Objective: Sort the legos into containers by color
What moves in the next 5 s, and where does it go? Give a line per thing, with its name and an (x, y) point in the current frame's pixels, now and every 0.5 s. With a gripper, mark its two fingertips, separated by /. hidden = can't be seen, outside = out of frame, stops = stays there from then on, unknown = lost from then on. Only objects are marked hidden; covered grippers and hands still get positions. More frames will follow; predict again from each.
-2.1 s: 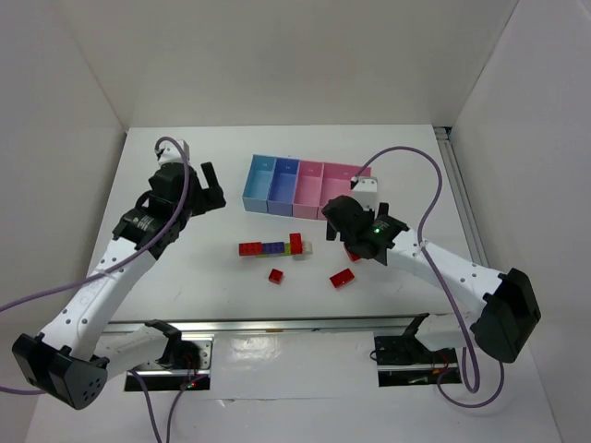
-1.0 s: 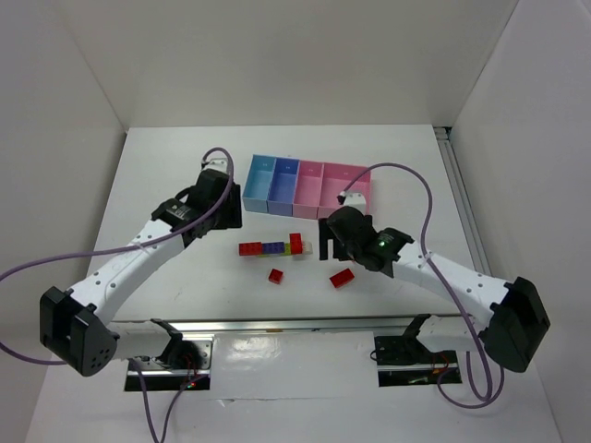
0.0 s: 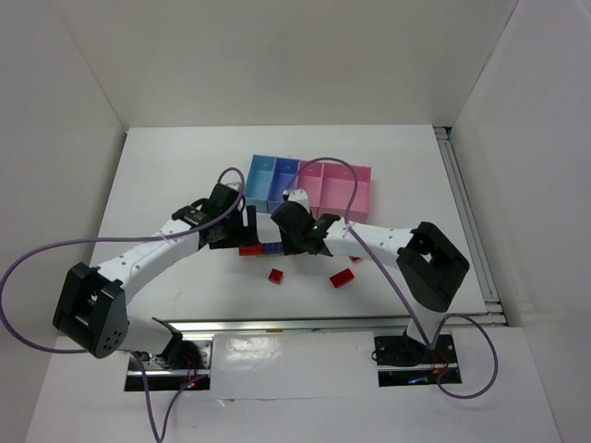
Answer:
rounded red brick: hidden (295, 245) hidden hidden hidden hidden (307, 224) (312, 213) (301, 216) (301, 219) (307, 216)
cream square brick: hidden hidden hidden hidden hidden hidden hidden (311, 223) (296, 227) stops
robot's left gripper: (230, 244)/(257, 242) (236, 253)/(262, 249) (234, 254)/(260, 251) (237, 257)/(260, 254) (238, 257)/(259, 254) (235, 251)/(257, 249) (233, 242)/(262, 242) (265, 230)/(283, 246) (285, 233)/(302, 252) (289, 227)/(301, 241) (293, 231)/(299, 238)
robot's right gripper: (289, 246)/(304, 242) (285, 245)/(302, 240) (288, 244)/(300, 241) (289, 243)/(301, 240) (290, 242)/(302, 240) (294, 238)/(307, 236) (295, 231)/(308, 230) (307, 213)/(315, 216) (299, 214)/(304, 218) stops

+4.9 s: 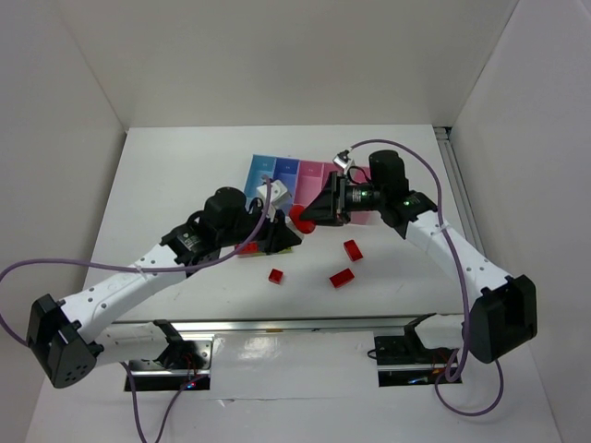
rounded red brick: (301, 219) (322, 209) (342, 199) (349, 186) (334, 179) stops
cream square brick: (295, 227) (295, 228) hidden hidden hidden hidden hidden (305, 193) stops
red rectangular brick: (353, 250) (353, 250) (353, 250) (353, 250) (353, 250) (353, 250) (353, 250) (353, 248) (353, 242) (346, 198) (349, 195)
robot's left gripper: (294, 232)/(298, 238) (294, 230)/(300, 236) (278, 228)/(286, 233) (291, 215)/(300, 218) (298, 197)/(308, 198) (302, 183)/(312, 184) (296, 180)/(320, 182) (281, 172)/(306, 175) (276, 199)/(300, 202) (273, 217)/(300, 223) (308, 254)/(328, 272)
robot's right gripper: (299, 216)/(304, 221) (320, 207)/(325, 211) (352, 185)/(362, 190) (346, 182)/(360, 186) (352, 175)/(379, 184) (373, 160)/(404, 174) (355, 240)/(385, 248) (345, 259)/(370, 259) (347, 248)/(359, 248) (340, 190)/(354, 192) (372, 182)/(400, 194)

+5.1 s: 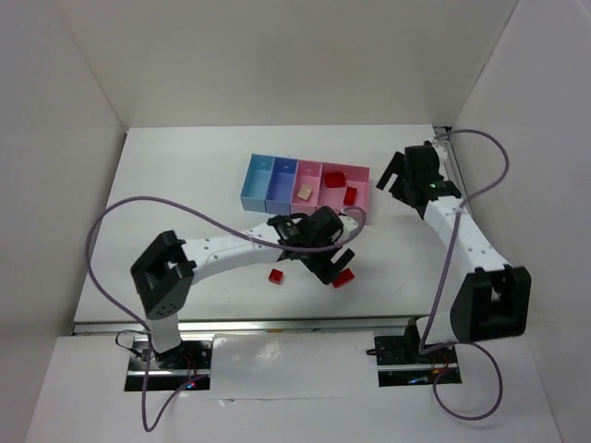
red rectangular brick: (342, 278) (341, 278) (339, 276) hidden (330, 198) (326, 195) (325, 195) (325, 195) hidden (325, 195) (325, 195)
small red square brick: (275, 276) (275, 276) (275, 276) (275, 276) (275, 276) (275, 276) (275, 276) (275, 276) hidden (345, 196) (344, 190)
robot's left gripper: (314, 258)/(333, 278) (333, 263)/(348, 281) (334, 271)/(341, 280) (328, 216)/(336, 222) (327, 182)/(352, 190) (279, 227)/(306, 236) (264, 268)/(288, 276) (275, 272)/(283, 275) (326, 210)/(335, 212) (326, 188)/(351, 194) (284, 199)/(307, 204)
robot's right gripper: (382, 184)/(410, 199) (394, 194)/(421, 211) (395, 193)/(422, 210) (398, 199)/(424, 217) (393, 216)/(419, 234) (384, 219)/(410, 235) (378, 221)/(404, 236) (379, 221)/(406, 236) (383, 217)/(409, 233) (391, 213)/(417, 231) (373, 215)/(399, 228)

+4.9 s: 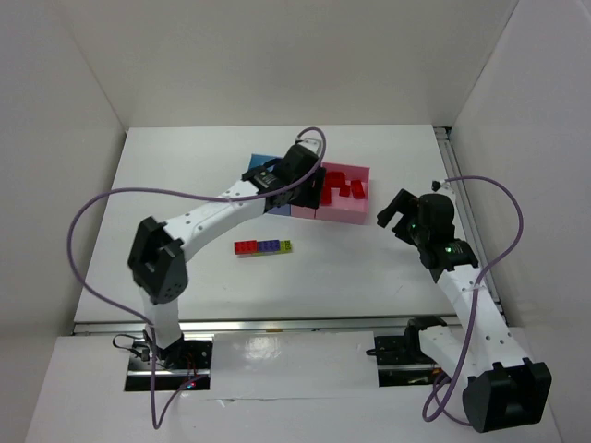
long red studded brick: (246, 247) (246, 247) (246, 247) (258, 263) (253, 268) (250, 268) (249, 270) (257, 278) (258, 276) (274, 268) (285, 266)
purple-blue brick: (269, 246) (269, 246) (269, 246) (277, 252) hidden (272, 259) (271, 259) hidden hidden (289, 242) (298, 242)
lime green brick: (284, 246) (284, 246) (284, 246) hidden (289, 250) (286, 254) (285, 255) hidden (279, 242) (299, 230) (307, 231)
lime green brick: (258, 251) (258, 251) (258, 251) (269, 261) (264, 267) (262, 267) (260, 268) hidden hidden (286, 257) (296, 256)
robot's left gripper: (294, 194)/(317, 199) (245, 235)/(272, 247) (246, 237)/(272, 248) (274, 253)/(298, 265) (254, 263)/(281, 274) (245, 256)/(273, 266) (241, 265)/(266, 273) (250, 274)/(270, 281) (251, 277)/(260, 280) (270, 265)/(279, 270) (282, 264)/(291, 269)
robot's right gripper: (379, 214)/(405, 229) (351, 223)/(378, 232) (354, 220)/(381, 229) (354, 219)/(382, 229) (356, 219)/(384, 229) (356, 219)/(384, 229) (356, 219)/(384, 230) (356, 218)/(384, 228) (355, 218)/(383, 228) (325, 225)/(347, 231) (304, 225)/(324, 228)

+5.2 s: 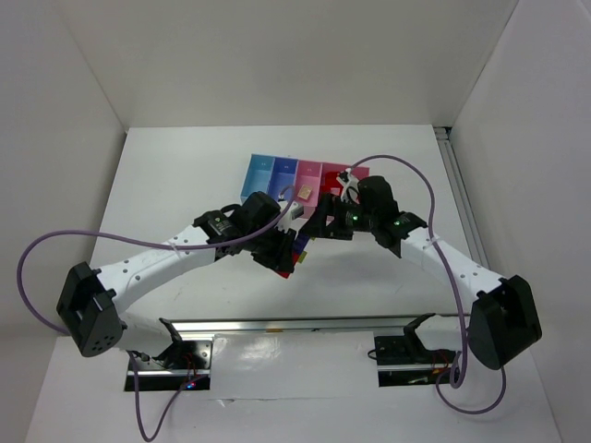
long red studded brick: (288, 266) (290, 262) (293, 248) (315, 212) (339, 181) (342, 199) (347, 203) stops
purple-blue brick: (301, 242) (302, 242) (313, 245) (334, 248) (354, 250) (355, 256) (344, 253) (331, 246) (328, 244) stops
lime green brick: (309, 232) hidden hidden hidden hidden hidden (355, 246) (341, 241) (338, 239) stops
lime green brick: (299, 256) (302, 255) (311, 259) (333, 260) (353, 262) (354, 268) (342, 266) (328, 260) (325, 258) stops
robot's left gripper: (283, 264)/(291, 269) (283, 263)/(291, 267) (288, 249)/(296, 253) (303, 195)/(311, 197) (336, 183)/(344, 184) (333, 188)/(353, 191) (300, 204)/(318, 213) (301, 249)/(317, 253) (316, 252)/(331, 257) (316, 250)/(332, 255) (325, 251)/(330, 253)
robot's right gripper: (299, 232)/(318, 234) (300, 230)/(308, 232) (311, 236)/(321, 238) (338, 233)/(349, 237) (356, 242)/(368, 247) (357, 247)/(368, 253) (345, 244)/(355, 250) (330, 237)/(338, 243) stops

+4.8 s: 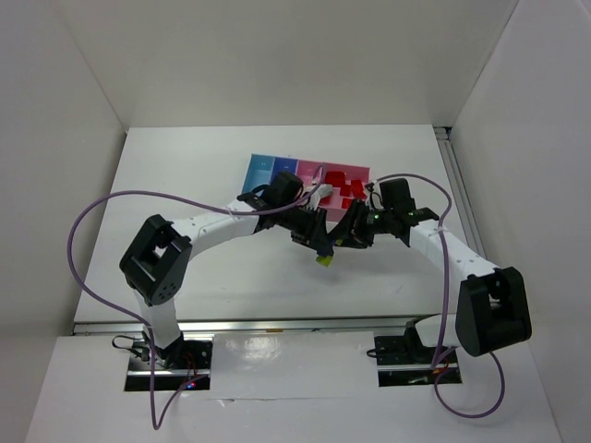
purple-blue brick: (328, 246) (322, 250) (317, 252) (311, 245) (290, 221) (253, 209) (228, 206) (225, 207) (226, 202) (240, 191) (257, 186)
lime green brick: (338, 241) (333, 243) (330, 244) (330, 244) (333, 239) (310, 199) (277, 170) (263, 172) (259, 184) (258, 190) hidden
lime green brick: (324, 259) (318, 264) (314, 266) (308, 259) (289, 236) (255, 224) (232, 220) (229, 221) (230, 216) (244, 205) (260, 201)
robot's left gripper: (326, 251)/(331, 253) (321, 252)/(327, 254) (315, 259)/(321, 260) (314, 258)/(320, 260) (299, 232)/(304, 233) (245, 216)/(252, 215) (227, 215)/(234, 212) (223, 214)/(231, 211) (224, 212)/(232, 209) (240, 197)/(246, 194) (260, 193)/(263, 192)
robot's right gripper: (327, 237)/(334, 243) (324, 235)/(335, 244) (325, 234)/(335, 245) (326, 238)/(331, 243) (336, 244)/(342, 248) (307, 186)/(314, 189) (272, 163)/(279, 165) (259, 169)/(266, 170) (252, 170)/(267, 173) (267, 182)/(281, 183) (260, 211)/(267, 210)

